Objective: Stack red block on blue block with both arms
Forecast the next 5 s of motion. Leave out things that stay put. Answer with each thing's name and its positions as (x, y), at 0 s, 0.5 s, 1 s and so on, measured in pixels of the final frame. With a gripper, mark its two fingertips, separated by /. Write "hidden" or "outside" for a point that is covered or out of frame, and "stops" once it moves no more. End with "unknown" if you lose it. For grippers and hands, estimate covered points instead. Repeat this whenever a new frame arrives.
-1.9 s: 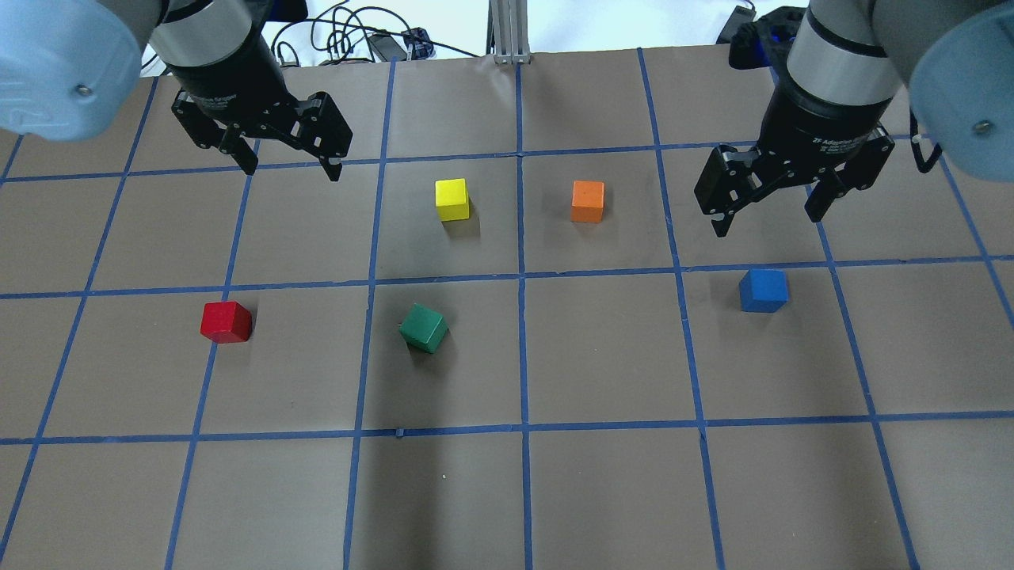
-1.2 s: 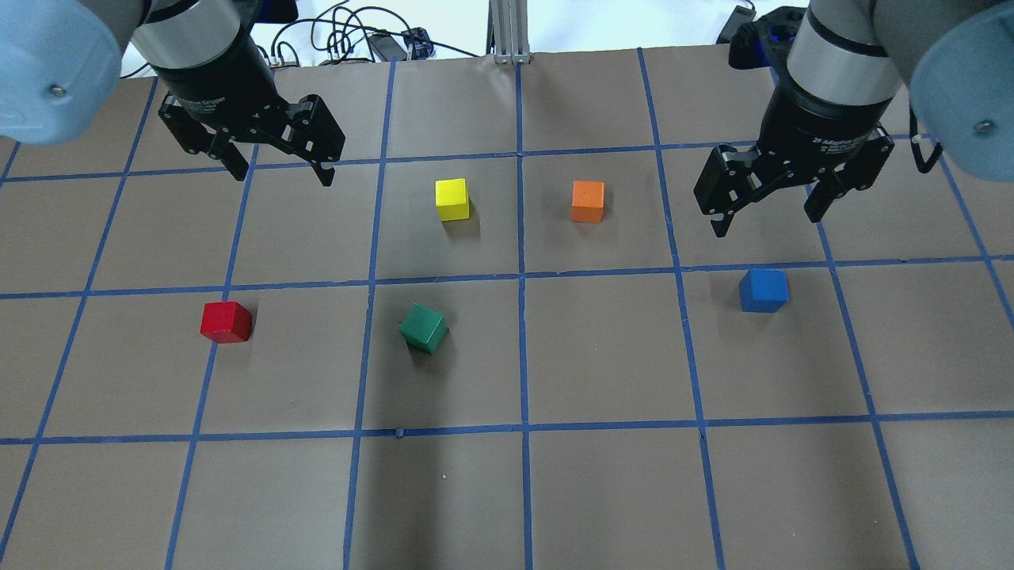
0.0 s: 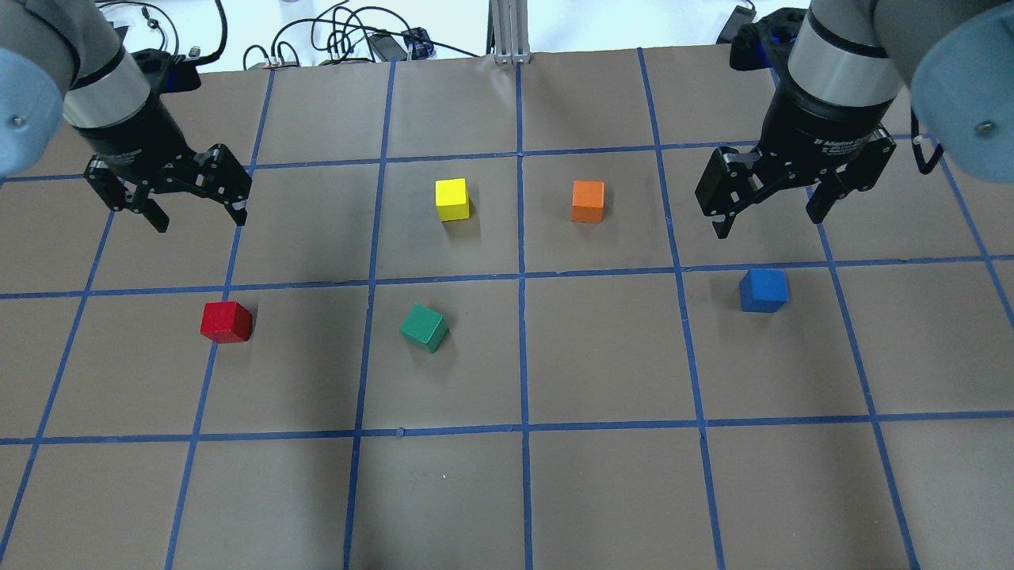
red block: (227, 321) (227, 321) (227, 321) (227, 321) (247, 310) (268, 299) (289, 287) (394, 277) (475, 270) (494, 269) (513, 268)
robot's left gripper: (154, 244)/(224, 236) (152, 292)/(212, 285) (177, 310)/(233, 304) (188, 316)/(241, 311) (206, 323)/(239, 320) (215, 314)/(246, 311) (287, 282)/(321, 279) (390, 267)/(424, 261) (474, 269)/(507, 261) (511, 267)/(543, 259) (500, 266)/(532, 261)

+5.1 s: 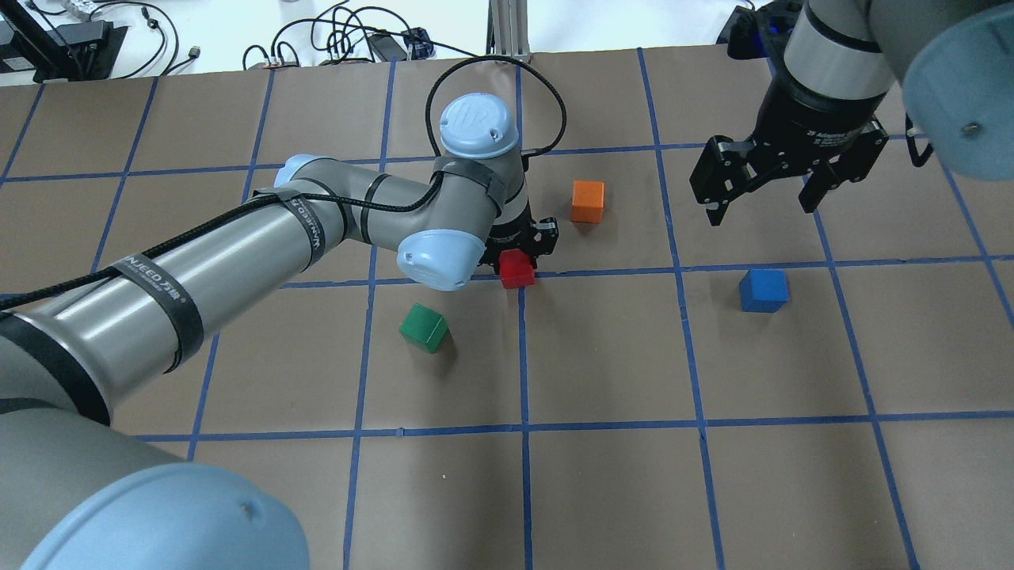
red block: (517, 268) (518, 265) (518, 264) (518, 264) (518, 264) (518, 264) (518, 264) (518, 264) (517, 264) (516, 261) (523, 242)
robot's left gripper: (500, 266)/(532, 260) (496, 262)/(541, 254) (421, 212)/(478, 197) (299, 178)/(367, 169) (209, 151)/(291, 144) (195, 149)/(279, 141) (198, 160)/(281, 152) stops
robot's right gripper: (715, 218)/(799, 207) (713, 216)/(796, 205) (701, 194)/(780, 183) (623, 189)/(693, 181) (552, 216)/(616, 209) (507, 239)/(567, 235) (498, 250)/(555, 245) (494, 256)/(549, 252) (491, 260)/(544, 256) (501, 263)/(533, 260) (506, 230)/(540, 227)

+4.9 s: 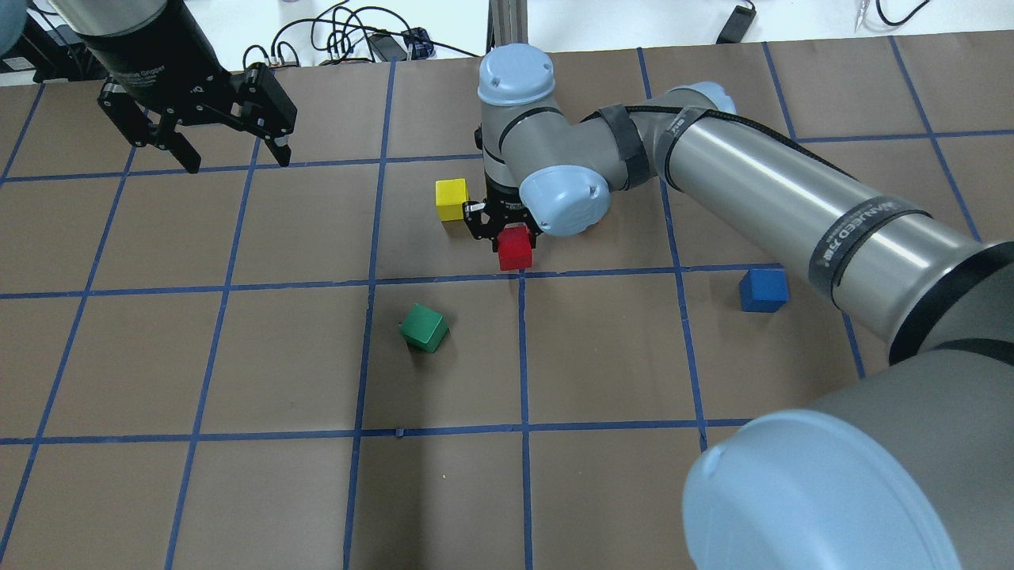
red block: (515, 249) (599, 196) (715, 195) (768, 235) (786, 260) (786, 273) (783, 275) stops
robot's right gripper: (503, 236)/(536, 233) (595, 181)/(632, 181) (727, 194)/(767, 193) (764, 237)/(803, 236) (768, 255)/(805, 254) (769, 269)/(806, 269) (766, 270)/(802, 269) (764, 272)/(801, 272) (762, 271)/(804, 271) (758, 263)/(821, 262) (785, 218)/(858, 217)

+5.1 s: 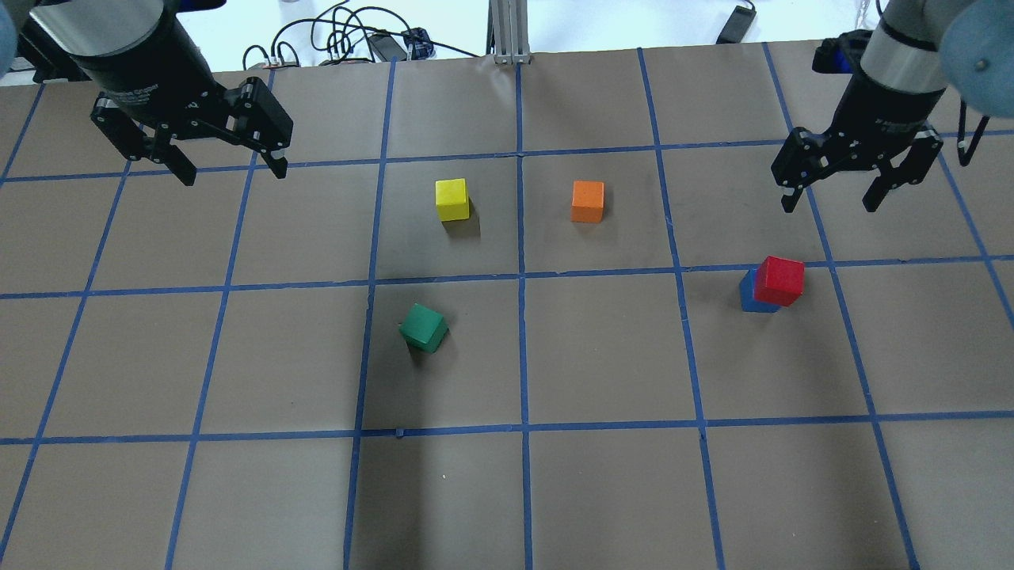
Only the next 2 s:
robot's right gripper: (788, 207)/(863, 207) (744, 181)/(834, 181) (710, 220)/(800, 218) (706, 206)/(795, 205) (698, 191)/(786, 191)

